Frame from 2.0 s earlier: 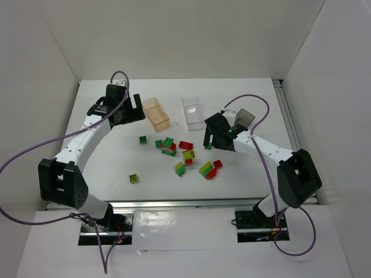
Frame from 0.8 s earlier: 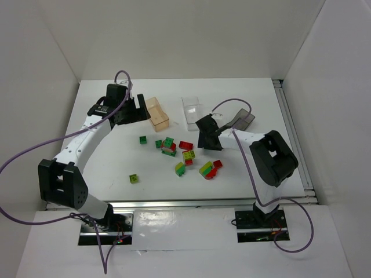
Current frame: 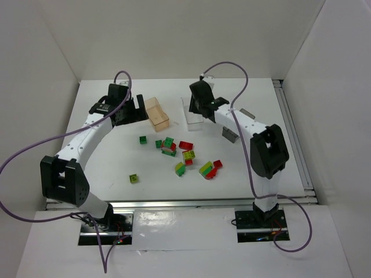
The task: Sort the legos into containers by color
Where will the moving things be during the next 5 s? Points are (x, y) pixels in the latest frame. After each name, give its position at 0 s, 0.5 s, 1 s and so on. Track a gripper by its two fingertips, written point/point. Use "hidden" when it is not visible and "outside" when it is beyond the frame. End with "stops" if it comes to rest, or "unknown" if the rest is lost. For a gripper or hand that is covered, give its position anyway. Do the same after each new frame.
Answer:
small green brick: (143, 140) (143, 140) (143, 140) (143, 140) (143, 140) hidden hidden (193, 114) stops
robot's left gripper: (129, 121)/(146, 117) (129, 126)/(146, 123) (133, 140)/(148, 136) (135, 140)/(147, 137) (139, 141)/(146, 139) (151, 112)/(156, 110) (186, 102)/(191, 102) (177, 111)/(191, 110) (132, 145)/(151, 141) (124, 184)/(139, 177) (133, 178)/(139, 175)
robot's right gripper: (193, 107)/(200, 108) (185, 101)/(201, 102) (199, 103)/(217, 105) (204, 109)/(222, 111) (210, 106)/(229, 109) (228, 104)/(247, 109) (241, 107)/(261, 114) (225, 118)/(244, 122) (185, 144)/(203, 140) (185, 139)/(204, 135) (188, 138)/(207, 135)

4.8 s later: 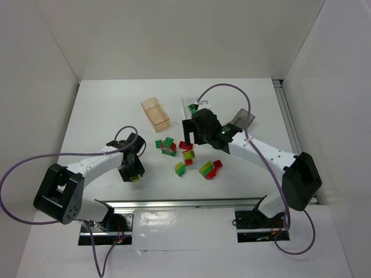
small lime brick: (134, 178) hidden hidden (160, 121) hidden hidden hidden hidden hidden hidden hidden
small red brick: (218, 164) (218, 164) (218, 164) (218, 164) (218, 164) (219, 165) (221, 159) (232, 135) hidden (239, 124) (239, 124)
robot's left gripper: (131, 180)/(140, 175) (135, 166)/(142, 163) (151, 119)/(157, 117) (151, 114)/(167, 110) (148, 123)/(165, 119) (155, 131)/(172, 129) (155, 131)/(172, 129) (154, 130)/(171, 128) (152, 128)/(169, 126) (149, 126)/(166, 124) (150, 126)/(167, 124)
robot's right gripper: (187, 139)/(206, 135) (191, 134)/(211, 131) (202, 123)/(223, 124) (207, 132)/(227, 134) (213, 155)/(229, 159) (214, 162)/(229, 164) (217, 163)/(226, 164) (232, 125)/(241, 129) (233, 117)/(247, 122) (203, 162)/(221, 160) (201, 175)/(219, 171)

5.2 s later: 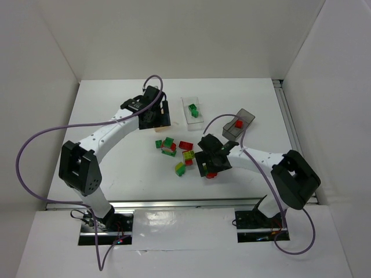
curved red brick: (212, 174) (223, 184) (227, 188) (228, 188) (228, 188) (228, 189) (227, 190) (227, 190) (222, 182) (235, 129) (235, 131)
robot's left gripper: (150, 127)/(167, 124) (151, 126)/(169, 124) (152, 116)/(169, 114) (152, 117)/(169, 115) (154, 117)/(171, 116) (154, 119)/(171, 117) (155, 120)/(172, 119) (155, 121)/(172, 119) stops
robot's right gripper: (203, 174)/(221, 169) (202, 170)/(215, 165) (201, 167)/(218, 162) (211, 165)/(230, 169) (218, 182)/(234, 185) (221, 186)/(233, 188) (222, 185)/(231, 186) (217, 187)/(230, 188) (218, 178)/(223, 178) (235, 123)/(240, 125) (231, 116)/(245, 121)

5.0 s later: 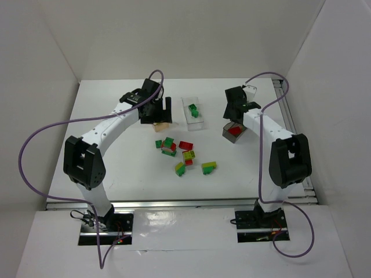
long lime and green brick stack: (209, 168) (209, 168) (209, 168) (219, 163) stops
long red brick: (188, 158) (188, 158) (188, 158) (188, 158) (188, 158) (188, 158) (189, 158) (194, 153) (199, 143) stops
small lime brick: (187, 156) (187, 156) (187, 156) (187, 156) (187, 156) (187, 156) (188, 155) (195, 151) (202, 142) stops
small lime and green brick stack: (191, 155) (191, 155) (191, 155) (191, 155) (191, 155) (191, 155) (191, 156) (192, 156) (192, 147) stops
robot's left gripper: (153, 122)/(170, 121) (149, 122)/(167, 121) (150, 122)/(167, 121) (150, 124)/(167, 123) (150, 124)/(167, 123) (149, 126)/(167, 125) (149, 126)/(167, 125) (158, 127)/(173, 126) (184, 133)/(186, 138) (193, 140)/(194, 146) (195, 142)/(195, 144)
robot's right gripper: (231, 116)/(245, 121) (203, 154)/(220, 153) (200, 171)/(217, 169) (204, 156)/(222, 156) (181, 151)/(200, 147) (182, 152)/(197, 149) (183, 156)/(195, 153) (194, 143)/(204, 141) (197, 139)/(204, 137) (197, 138)/(202, 136) (197, 137)/(201, 136)

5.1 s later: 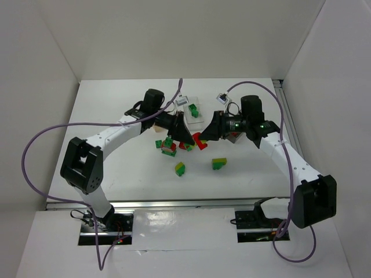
long red brick: (199, 141) (204, 141) (204, 144) (199, 146) (192, 146) (190, 146) (190, 145) (185, 142) (159, 130) (128, 118) (126, 112)
small lime brick: (203, 140) (207, 139) (207, 141) (202, 144) (196, 144) (194, 143) (194, 143) (195, 138) (180, 120) (158, 106) (155, 114)
small lime and green brick stack: (190, 145) (169, 142) (152, 142) (147, 143) stops
robot's left gripper: (194, 141)/(194, 142) (174, 126)/(178, 126) (148, 138)/(153, 137) (141, 140)/(158, 137) (171, 124)/(180, 128) (183, 136)/(185, 140) (187, 139)/(187, 144) (187, 140)/(187, 141) (160, 129)/(162, 129) (118, 116)/(122, 114) (118, 113)/(122, 112)
robot's right gripper: (199, 137)/(203, 135) (203, 132)/(211, 133) (201, 141)/(210, 141) (198, 143)/(207, 143) (188, 142)/(193, 140) (188, 142)/(191, 140) (188, 141)/(190, 138) (189, 140)/(191, 137) (180, 116)/(186, 114) (152, 106)/(160, 105) (148, 109)/(162, 107)

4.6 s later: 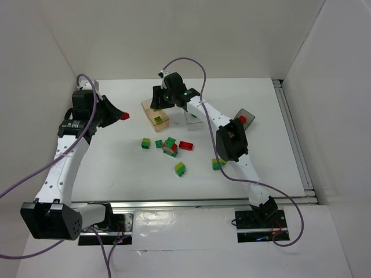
long red brick: (123, 116) (127, 110) (184, 112) hidden hidden hidden hidden (241, 124) (241, 124) hidden (241, 124)
small lime brick: (157, 108) (154, 116) (154, 110) stops
long red brick: (186, 145) (186, 145) (186, 145) (186, 145) (186, 145) (186, 145) (186, 144) (185, 143) hidden (234, 131) (236, 129)
robot's left gripper: (116, 116)/(120, 114) (121, 110)/(125, 108) (181, 110)/(184, 109) (227, 116)/(231, 116) (227, 121)/(238, 121) (189, 95)/(202, 94) (130, 108)/(147, 102) (120, 113)/(136, 107) (120, 116)/(136, 110) (124, 135)/(140, 129) (127, 140)/(144, 135)
robot's right gripper: (151, 107)/(160, 106) (151, 108)/(165, 107) (225, 101)/(243, 108) (259, 120)/(275, 135) (259, 125)/(275, 140) (220, 136)/(238, 140) (188, 150)/(204, 141) (181, 147)/(191, 140) (194, 136)/(200, 134) (236, 124)/(243, 126) (231, 121)/(248, 126)

